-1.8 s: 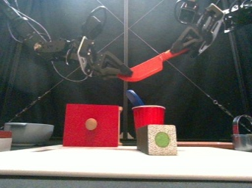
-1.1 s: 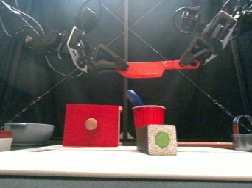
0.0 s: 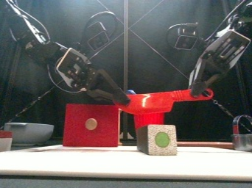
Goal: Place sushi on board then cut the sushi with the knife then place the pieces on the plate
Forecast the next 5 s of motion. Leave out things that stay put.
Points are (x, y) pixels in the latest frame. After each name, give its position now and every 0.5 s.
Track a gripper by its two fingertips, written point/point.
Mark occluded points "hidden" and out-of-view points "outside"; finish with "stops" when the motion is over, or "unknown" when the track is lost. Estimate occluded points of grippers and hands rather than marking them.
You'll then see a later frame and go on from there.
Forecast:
red plastic knife: (158, 100) (158, 107) (156, 110) (155, 110) (158, 112) (158, 114) (157, 113) stops
robot's left gripper: (113, 97)/(111, 95) (110, 95)/(109, 92) (109, 103)/(109, 101) (109, 100)/(108, 99) (109, 106)/(109, 105) (109, 105)/(108, 103) (108, 103)/(107, 101) (108, 104)/(107, 103) (107, 105)/(106, 103) (106, 103)/(105, 101) (106, 105)/(105, 103)
robot's right gripper: (199, 91)/(199, 91) (200, 95)/(200, 95) (202, 98)/(202, 98) (200, 96)/(200, 97) (202, 104)/(201, 104) (200, 104)/(200, 105) (199, 101)/(199, 101) stops

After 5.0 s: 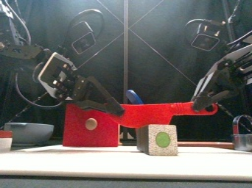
red plastic knife: (156, 113) (157, 121) (155, 124) (156, 109) (159, 95) (160, 105) (157, 111) (158, 110) (161, 111) stops
robot's left gripper: (106, 105)/(105, 103) (105, 113)/(104, 112) (103, 124)/(101, 124) (108, 92)/(106, 90) (109, 79)/(108, 77) (108, 95)/(107, 94) (108, 97)/(108, 97) (110, 96)/(109, 96) (111, 99)/(111, 98) (110, 100)/(110, 99) (110, 96)/(110, 95)
robot's right gripper: (198, 102)/(197, 102) (199, 111)/(199, 111) (200, 122)/(199, 122) (200, 91)/(200, 91) (205, 77)/(204, 78) (203, 92)/(203, 92) (196, 96)/(196, 96) (199, 94)/(199, 94) (202, 95)/(202, 95) (203, 95)/(203, 95) (204, 96)/(204, 96)

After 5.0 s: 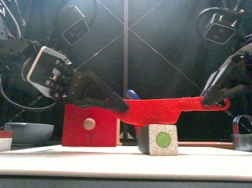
red plastic knife: (161, 110) (161, 103) (161, 97) (161, 94) (164, 102) (166, 110) (163, 108) (160, 106) (157, 104) (156, 109) (156, 115)
robot's left gripper: (110, 96)/(110, 95) (108, 112)/(108, 112) (107, 107)/(106, 107) (112, 87)/(111, 86) (111, 93)/(110, 92) (109, 96)/(108, 95) (106, 110)/(105, 110) (105, 108)/(103, 108) (108, 94)/(107, 94) (109, 105)/(108, 106) (110, 105)/(109, 107)
robot's right gripper: (204, 96)/(204, 96) (207, 108)/(206, 108) (203, 101)/(203, 101) (217, 89)/(216, 89) (219, 95)/(219, 95) (219, 97)/(219, 97) (220, 110)/(220, 111) (220, 113)/(220, 114) (202, 90)/(202, 90) (201, 98)/(201, 98) (201, 100)/(201, 100)

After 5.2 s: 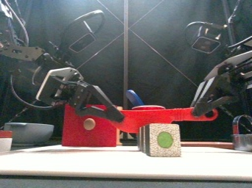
red plastic knife: (156, 119) (156, 133) (152, 132) (154, 105) (166, 78) (173, 79) (179, 87) (183, 89) (179, 66) (175, 42) (185, 49)
robot's left gripper: (109, 110)/(108, 112) (107, 122)/(105, 125) (106, 117)/(105, 119) (110, 93)/(109, 93) (116, 64)/(116, 61) (109, 54)/(111, 50) (105, 59)/(107, 57) (105, 63)/(106, 61) (105, 67)/(106, 66) (108, 63)/(110, 62) (108, 64)/(110, 63)
robot's right gripper: (202, 108)/(202, 108) (204, 123)/(204, 123) (198, 121)/(198, 121) (198, 93)/(198, 93) (205, 72)/(204, 72) (229, 73)/(229, 73) (234, 87)/(234, 87) (215, 77)/(215, 77) (207, 46)/(207, 46) (203, 35)/(203, 35) (222, 47)/(222, 47)

